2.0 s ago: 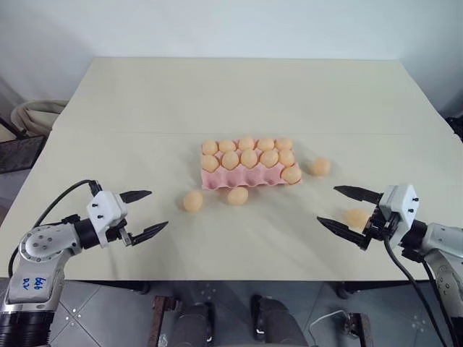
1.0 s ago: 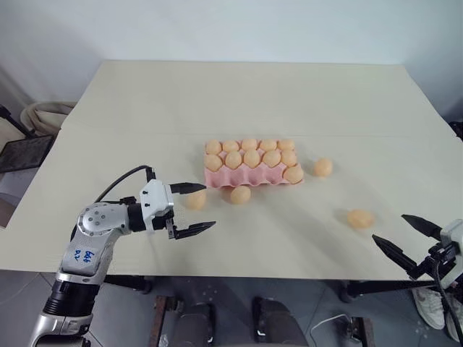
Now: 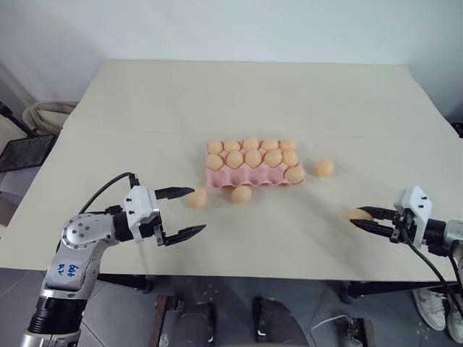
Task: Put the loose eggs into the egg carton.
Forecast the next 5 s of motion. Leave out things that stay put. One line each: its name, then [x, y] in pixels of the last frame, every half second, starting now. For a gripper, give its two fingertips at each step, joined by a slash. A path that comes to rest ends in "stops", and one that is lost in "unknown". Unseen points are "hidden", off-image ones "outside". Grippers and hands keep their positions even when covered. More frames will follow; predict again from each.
light brown egg: [360, 218] [289, 172] [275, 172] [274, 172] [268, 171] [269, 172] [268, 171] [271, 169] [272, 170] [277, 171] [278, 171]
light brown egg: [324, 168] [316, 165] [321, 167] [323, 167] [316, 165] [308, 164] [250, 161] [251, 172] [253, 174] [258, 175] [259, 174]
light brown egg: [197, 198] [193, 200] [195, 200] [197, 199] [191, 200] [191, 200] [190, 201] [190, 202] [193, 201] hidden [208, 195]
left gripper: [195, 190]/[206, 225] [181, 185]/[196, 217] [184, 184]/[200, 216] [194, 178]/[209, 209] [194, 178]/[209, 208] [186, 183]/[202, 213] [175, 186]/[193, 214] [177, 185]/[196, 214] [183, 189]/[200, 218] [234, 190]/[247, 219] [250, 179]/[266, 202]
right gripper: [356, 209]/[349, 220] [291, 161]/[280, 176] [290, 156]/[274, 180] [353, 172]/[325, 189] [339, 163]/[314, 177] [315, 158]/[296, 168] [258, 152]/[241, 167] [269, 148]/[250, 175] [318, 183]/[302, 211] [337, 192]/[318, 221] [336, 190]/[315, 220]

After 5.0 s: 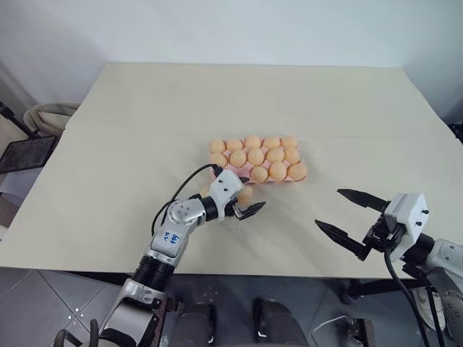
light brown egg: [243, 194] [244, 200] [239, 198] [242, 184] [241, 171] stops
light brown egg: [208, 195] [205, 202] hidden hidden [204, 205] [202, 212] [206, 215] [205, 215] [206, 205] [211, 191] [217, 178]
left gripper: [250, 179]/[266, 202] [250, 190]/[257, 201] [245, 188]/[252, 198] [247, 171]/[255, 184] [230, 154]/[245, 173] [175, 168]/[193, 196] [180, 190]/[196, 219] [206, 201]/[216, 222] [198, 199]/[208, 215] [177, 195]/[190, 215] [156, 190]/[173, 215]
right gripper: [336, 190]/[315, 220] [337, 184]/[314, 214] [335, 185]/[312, 215] [332, 186]/[310, 215] [328, 185]/[307, 214] [319, 186]/[300, 216] [317, 192]/[301, 223] [319, 190]/[302, 222] [324, 190]/[306, 221] [330, 190]/[311, 220] [336, 190]/[316, 220]

